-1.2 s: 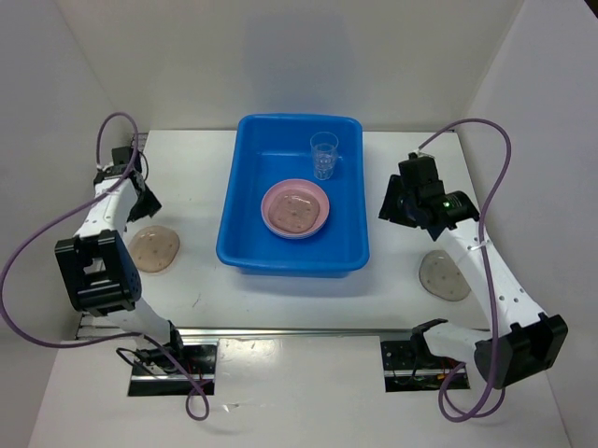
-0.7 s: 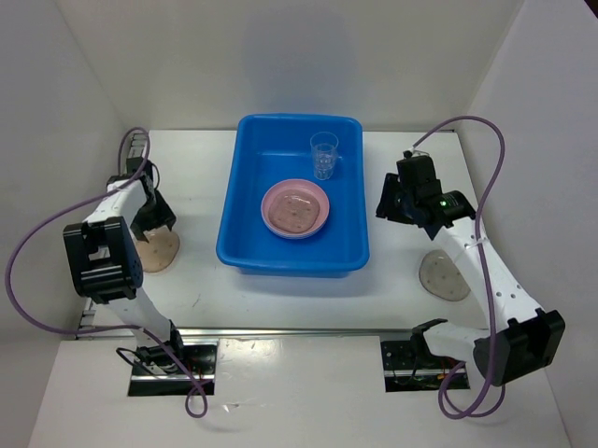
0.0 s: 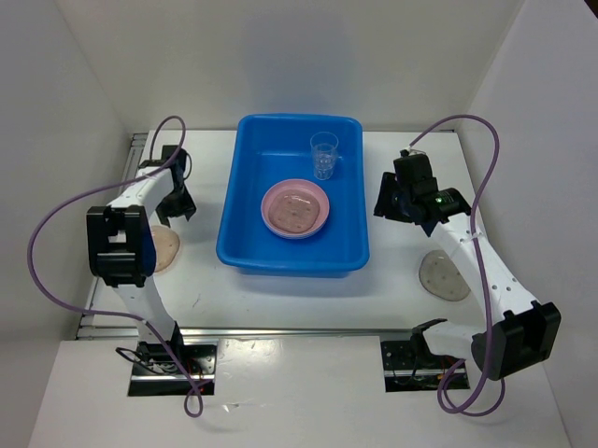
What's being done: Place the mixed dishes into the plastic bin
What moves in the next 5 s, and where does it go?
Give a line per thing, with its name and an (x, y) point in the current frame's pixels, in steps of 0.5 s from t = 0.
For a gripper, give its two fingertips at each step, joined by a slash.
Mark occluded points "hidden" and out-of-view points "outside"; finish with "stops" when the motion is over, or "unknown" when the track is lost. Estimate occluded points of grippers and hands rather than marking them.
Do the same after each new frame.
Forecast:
translucent amber plate: (154, 248) (154, 248) (154, 248) (155, 220) (214, 177) (270, 187) (287, 209) (292, 211) stops
robot's left gripper: (170, 226)/(186, 220) (170, 234)/(181, 231) (177, 238)/(177, 238) (174, 224)/(174, 224) (221, 140)/(221, 140) (298, 193)/(298, 193) (306, 201)/(306, 201) (305, 183)/(326, 187) (232, 153)/(255, 150) (238, 188)/(261, 187) (236, 201)/(258, 200)
robot's right gripper: (377, 209)/(391, 212) (378, 209)/(392, 212) (379, 208)/(393, 211) (380, 208)/(394, 211) (382, 207)/(396, 210) (387, 199)/(402, 203) (390, 204)/(405, 208) (395, 198)/(411, 203) (416, 223)/(433, 228) (409, 243)/(423, 245) (420, 253)/(432, 255)

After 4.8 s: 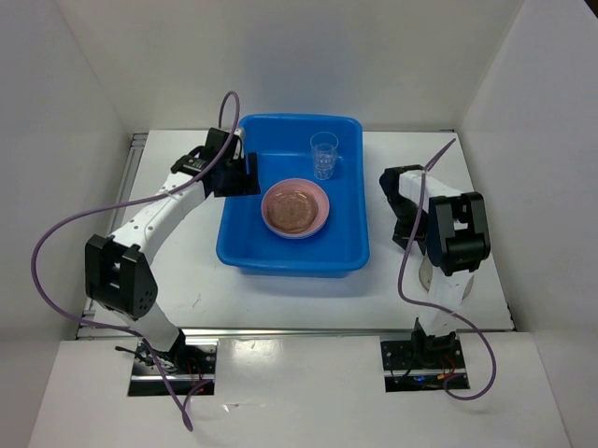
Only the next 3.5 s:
translucent grey plate: (445, 275) (448, 275) (447, 269) (414, 187) (329, 195) (299, 205) stops
robot's left gripper: (237, 193)/(260, 191) (236, 204)/(258, 202) (236, 203)/(258, 202) (236, 202)/(258, 200) (231, 199)/(254, 197) (222, 202)/(247, 199) (215, 189)/(245, 185) (212, 194)/(243, 191)
robot's right gripper: (412, 252)/(425, 253) (426, 259)/(433, 260) (429, 263)/(429, 263) (404, 177)/(404, 177) (303, 181)/(303, 181) (277, 193)/(277, 193) (274, 197)/(284, 196) (322, 167)/(345, 172)

